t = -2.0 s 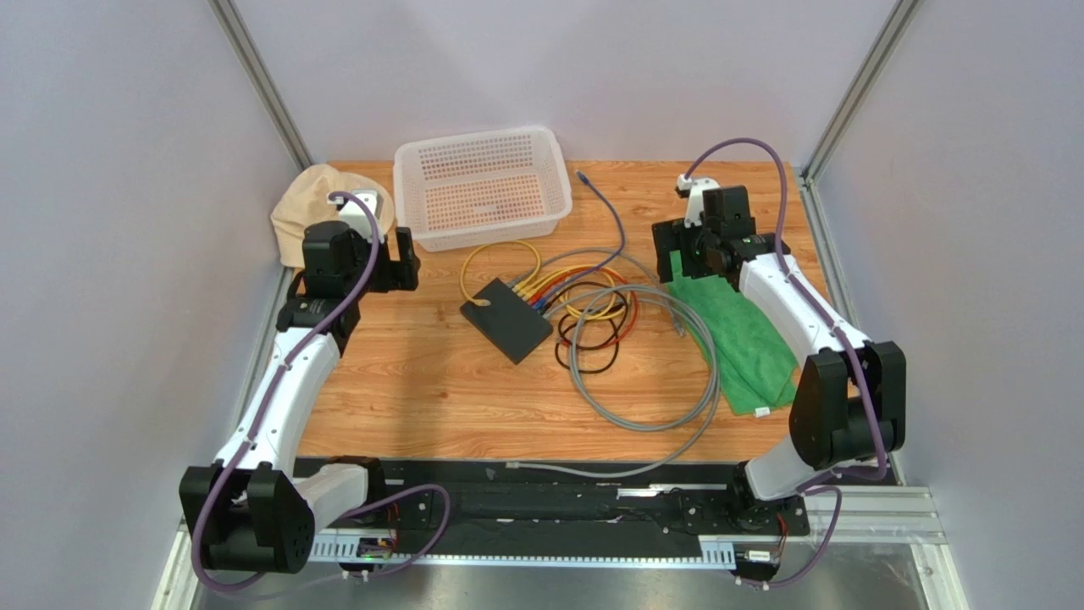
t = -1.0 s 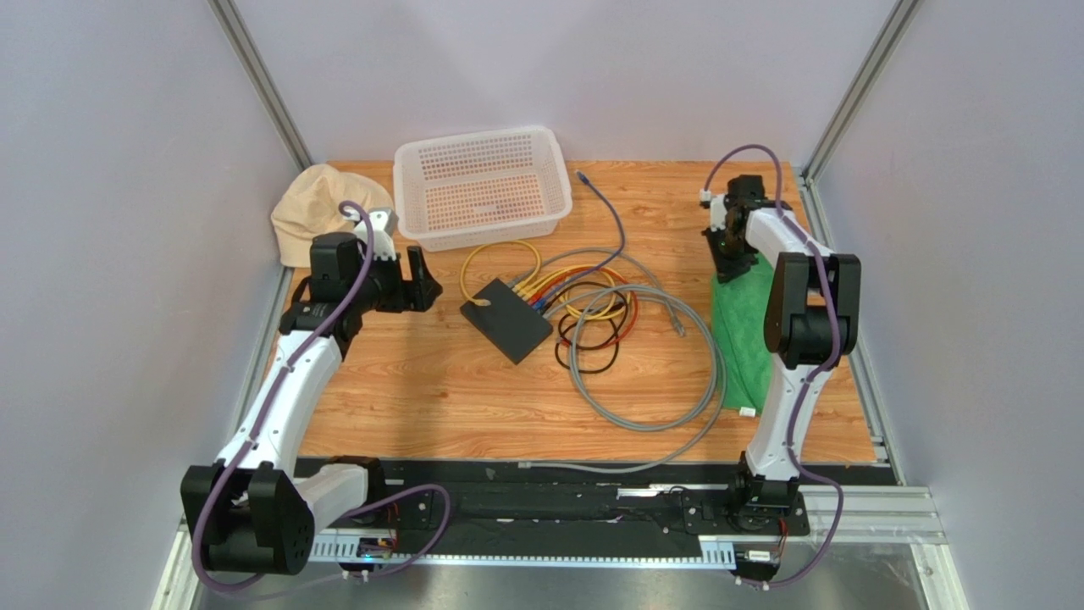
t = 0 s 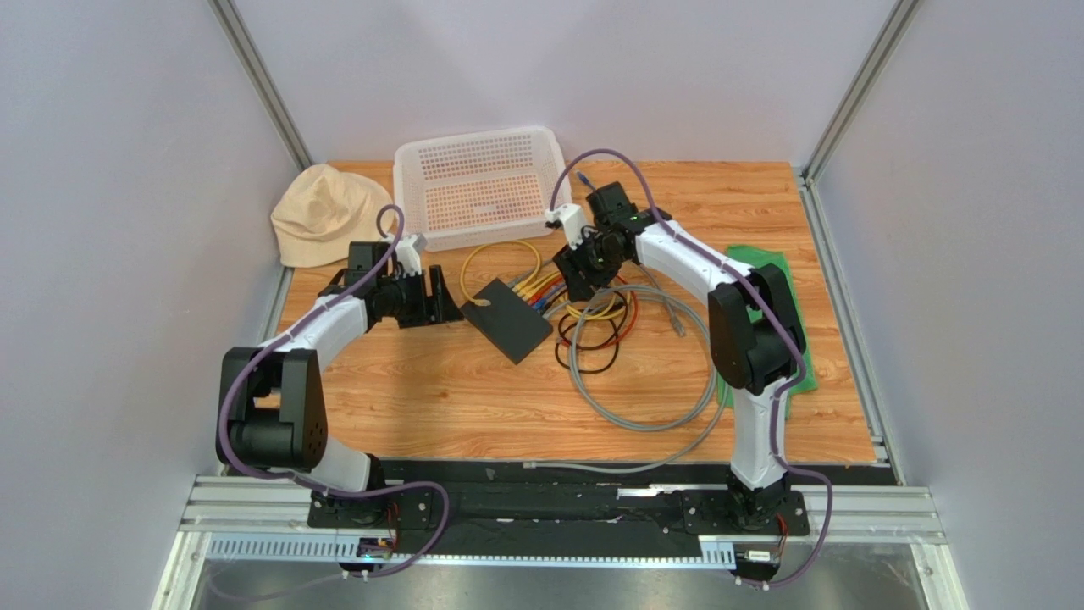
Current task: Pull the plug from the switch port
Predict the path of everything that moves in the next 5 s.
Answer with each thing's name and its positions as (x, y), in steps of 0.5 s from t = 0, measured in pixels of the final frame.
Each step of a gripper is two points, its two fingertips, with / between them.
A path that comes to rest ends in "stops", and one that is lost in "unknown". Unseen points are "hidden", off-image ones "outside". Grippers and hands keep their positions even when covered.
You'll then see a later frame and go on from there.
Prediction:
black network switch: (506, 320) (506, 322) (473, 358) (476, 358) (490, 341) (508, 315) (509, 318) stops
long grey network cable: (642, 361) (642, 366) (625, 404) stops
short yellow network cable: (501, 271) (501, 271) (493, 291) (497, 289) (513, 280) (547, 266) (551, 268) stops
coiled yellow network cable: (579, 293) (581, 298) (566, 366) (565, 364) (572, 358) (584, 346) (585, 349) (586, 359) stops
red network cable: (591, 308) (593, 313) (570, 378) (568, 377) (575, 372) (586, 361) stops
blue network cable: (594, 247) (596, 249) (585, 302) (589, 303) (599, 294) (616, 281) stops
coiled black cable: (589, 334) (589, 337) (568, 380) (568, 379) (575, 375) (586, 369) stops
robot's left gripper: (438, 320)/(462, 316) (446, 335)/(468, 330) (438, 335)/(463, 329) (432, 332)/(457, 322) (458, 320)/(480, 312) (458, 279)/(486, 272) (442, 293)/(471, 292) (446, 295)/(473, 294) (490, 291)/(490, 291) (503, 308)/(503, 308) (493, 299)/(504, 300)
robot's right gripper: (571, 299)/(585, 284) (556, 325)/(568, 306) (525, 387)/(532, 364) (533, 276)/(550, 255) (550, 295)/(568, 279) (571, 272)/(589, 258) (548, 287)/(563, 277) (556, 315)/(573, 306) (550, 279)/(566, 270) (545, 291)/(558, 286) (542, 289)/(554, 285)

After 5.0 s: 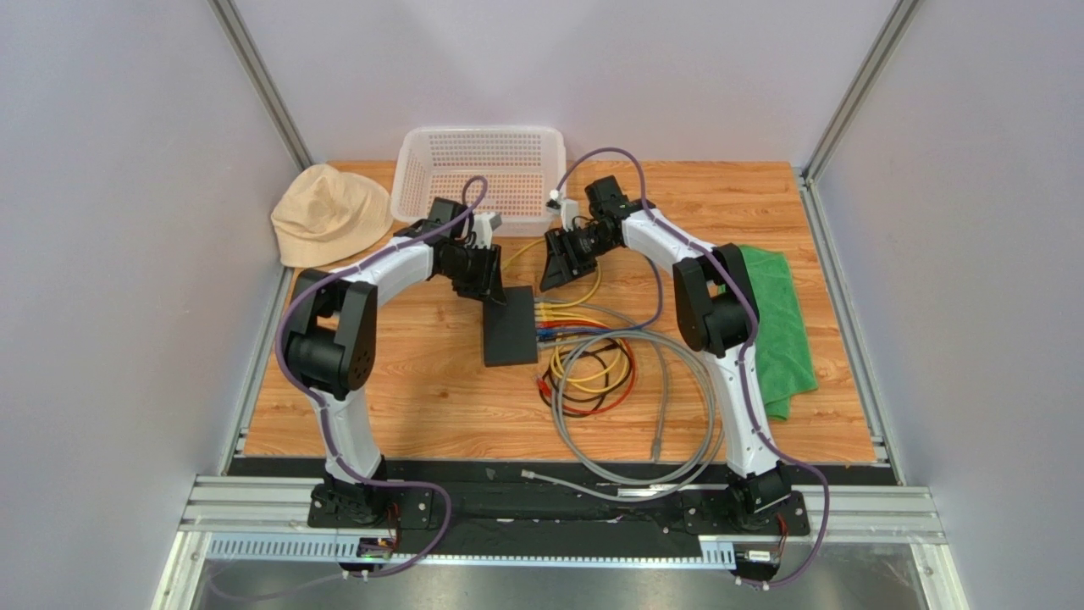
robot's left gripper: (493, 299)/(504, 300) (480, 302)/(496, 303) (486, 302)/(495, 302) (487, 301)/(495, 302) (487, 301)/(495, 301) (487, 299)/(495, 300) (474, 258)/(482, 259) (437, 245)/(447, 245) (495, 304)/(508, 305) (484, 311)/(500, 314) (486, 307)/(503, 311)

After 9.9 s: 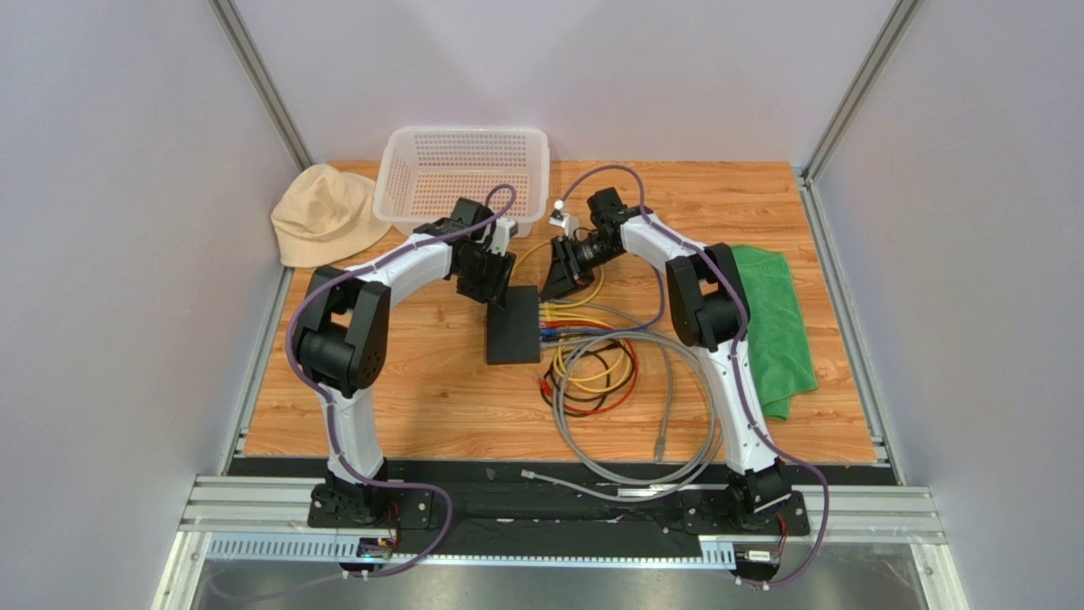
robot's right gripper: (541, 300)/(547, 301) (541, 301)/(542, 301) (542, 301)/(542, 301) (548, 303)/(548, 303) (554, 307)/(554, 307) (557, 307)/(557, 307) (560, 305)/(560, 305) (563, 308)/(570, 308) (555, 311)/(562, 313) stops

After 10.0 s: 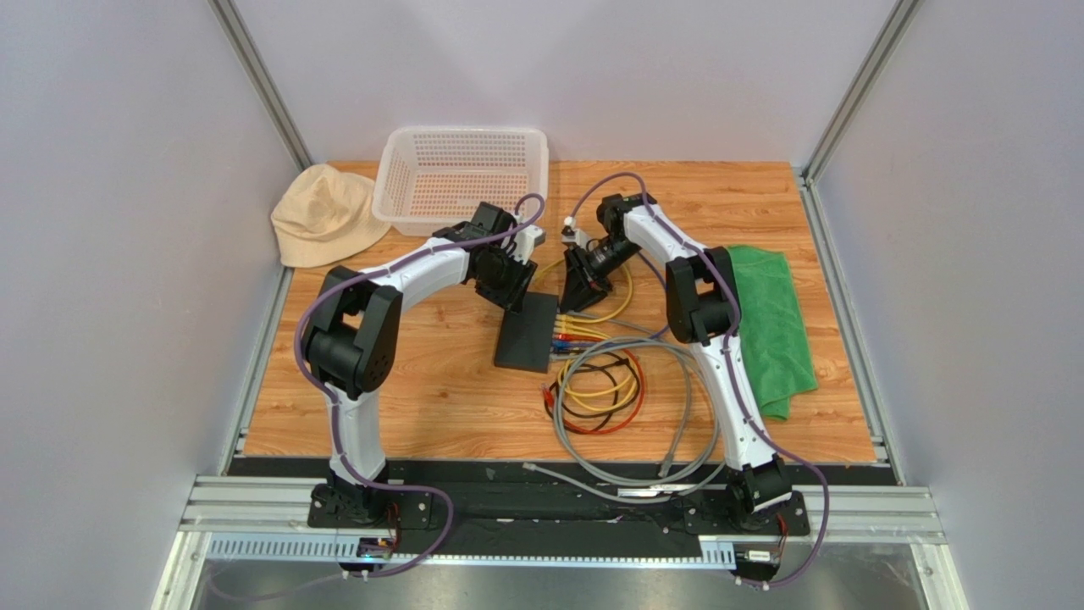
robot's left gripper: (507, 304)/(521, 312) (506, 304)/(520, 312) (508, 305)/(521, 313) (515, 307)/(529, 316) (532, 312)/(534, 313) (541, 329)/(541, 329) stops
robot's right gripper: (562, 314)/(567, 316) (563, 314)/(563, 314) (568, 316)/(568, 316) (581, 315)/(581, 315) (577, 315)/(583, 315) (572, 313)/(581, 315) (564, 306)/(573, 311) (565, 308)/(569, 310) (567, 309)/(568, 310) (569, 310)/(570, 310) (599, 306)/(600, 306)

